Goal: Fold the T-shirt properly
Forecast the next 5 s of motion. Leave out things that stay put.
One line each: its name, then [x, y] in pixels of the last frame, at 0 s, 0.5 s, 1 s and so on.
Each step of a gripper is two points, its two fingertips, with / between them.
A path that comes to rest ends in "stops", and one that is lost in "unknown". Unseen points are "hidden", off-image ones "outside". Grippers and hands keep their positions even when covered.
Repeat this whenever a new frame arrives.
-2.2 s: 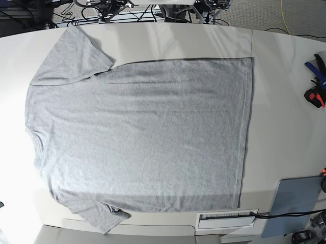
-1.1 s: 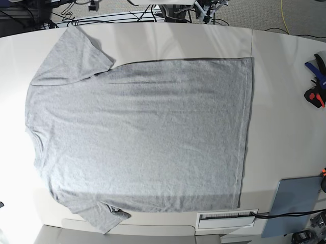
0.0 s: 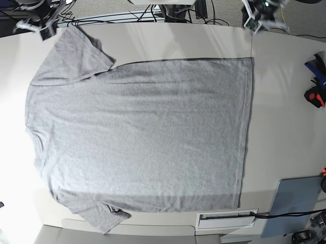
robot's left gripper: [251, 34]/[244, 30] [250, 70]/[243, 59] [237, 70]/[232, 59] [239, 81]/[235, 72] [235, 72]/[235, 71] stops
robot's right gripper: [55, 27]/[51, 29] [34, 46]/[24, 52] [30, 60]/[20, 65] [28, 63]/[18, 69] [31, 61]/[24, 70] [34, 44]/[30, 54] [47, 43]/[44, 52] [52, 49]/[48, 59] [56, 53]/[53, 62] [57, 61]/[54, 70] [55, 62]/[54, 63]

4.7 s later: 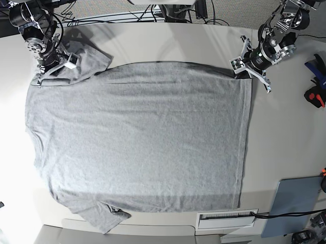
grey T-shirt: [135, 134] [137, 130] [140, 114] [146, 102] [147, 109] [148, 115] [149, 118] stops
robot's left gripper: [236, 73]/[235, 72] [240, 66]/[239, 65] [244, 43]/[243, 42] [251, 30]/[250, 28] [255, 63]/[255, 62] [250, 71]/[249, 70] [249, 81]/[248, 80] [249, 81]/[248, 80] [251, 83]/[250, 82] [249, 83]/[248, 82] [255, 85]/[248, 79]
robot's right gripper: [57, 62]/[55, 68] [53, 55]/[52, 56] [47, 33]/[46, 34] [48, 25]/[48, 26] [46, 55]/[46, 56] [50, 79]/[49, 80] [52, 90]/[51, 91] [53, 95]/[52, 96] [49, 96]/[48, 96] [52, 101]/[51, 102] [52, 107]/[47, 112]

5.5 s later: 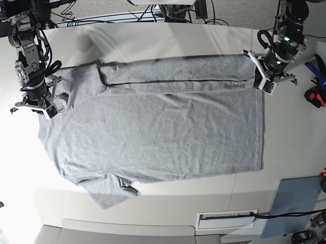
grey T-shirt: [150, 120] [150, 120] [149, 120] [147, 114] [145, 104] [144, 100] [145, 97] [146, 92] [149, 87] stops
robot's left gripper: [256, 88]/[254, 87] [252, 89]/[251, 89] [242, 81]/[241, 81] [244, 73]/[244, 73] [243, 58]/[243, 58] [245, 51]/[245, 51] [245, 52]/[245, 51] [250, 44]/[250, 43] [260, 46]/[259, 46] [278, 79]/[271, 76] [289, 117]/[279, 115]
robot's right gripper: [42, 108]/[41, 109] [38, 98]/[38, 98] [50, 80]/[50, 80] [46, 68]/[46, 69] [38, 45]/[38, 45] [41, 38]/[41, 38] [41, 54]/[41, 54] [39, 38]/[39, 38] [36, 44]/[36, 44] [21, 69]/[17, 71] [32, 96]/[22, 97]

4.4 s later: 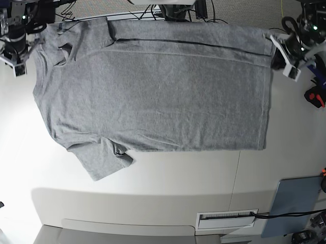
robot's left gripper: [273, 68]/[272, 68] [287, 110]/[277, 108] [274, 132]/[264, 130] [271, 152]/[261, 153] [269, 144]/[260, 144] [257, 144]/[255, 144] stops
robot's right gripper: [19, 63]/[18, 63] [31, 88]/[20, 90] [50, 109]/[40, 110] [55, 126]/[45, 128] [56, 125]/[46, 126] [56, 126]/[46, 128] [51, 146]/[42, 146] [66, 146]/[57, 149] [67, 142]/[58, 144] [66, 143]/[56, 147] [70, 136]/[59, 139]

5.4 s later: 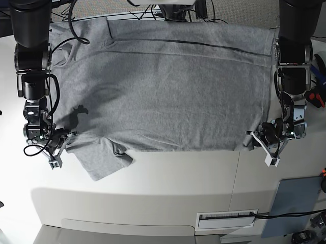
grey T-shirt: [149, 87] [148, 88] [148, 88] [148, 88] [148, 88] [147, 85] [146, 79] [146, 72] [147, 68] stops
robot's left gripper: [255, 144]/[254, 144] [255, 144]/[254, 144] [255, 144]/[254, 144] [255, 144]/[254, 144] [254, 146]/[253, 146] [256, 145]/[255, 145] [263, 138]/[262, 138] [261, 123]/[260, 122] [268, 108]/[268, 108] [267, 101]/[266, 101] [267, 98]/[266, 98]
robot's right gripper: [65, 136]/[64, 136] [58, 138]/[52, 140] [58, 132]/[48, 134] [59, 131]/[58, 132] [51, 136]/[51, 136] [39, 136]/[38, 136] [32, 125]/[32, 125] [26, 106]/[26, 107] [27, 85]/[26, 85] [29, 76]/[29, 76] [45, 97]/[38, 98]

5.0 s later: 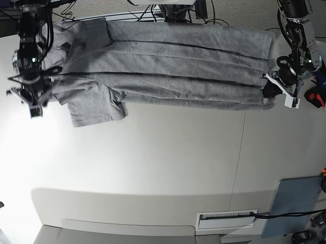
robot's left gripper: [267, 98]/[266, 98] [269, 97]/[263, 97] [269, 97]/[264, 97] [269, 97]/[263, 97] [269, 97]/[263, 97] [269, 97]/[264, 96] [269, 97]/[264, 96] [269, 97]/[264, 96] [268, 97]/[262, 96] [286, 94]/[278, 94] [279, 71]/[272, 72]
robot's right gripper: [45, 97]/[38, 98] [51, 123]/[45, 123] [75, 117]/[69, 118] [81, 116]/[81, 116] [81, 120]/[81, 121] [88, 77]/[88, 77] [95, 54]/[95, 54] [100, 49]/[96, 52] [107, 51]/[100, 56] [103, 56]/[96, 61] [103, 56]/[96, 62]

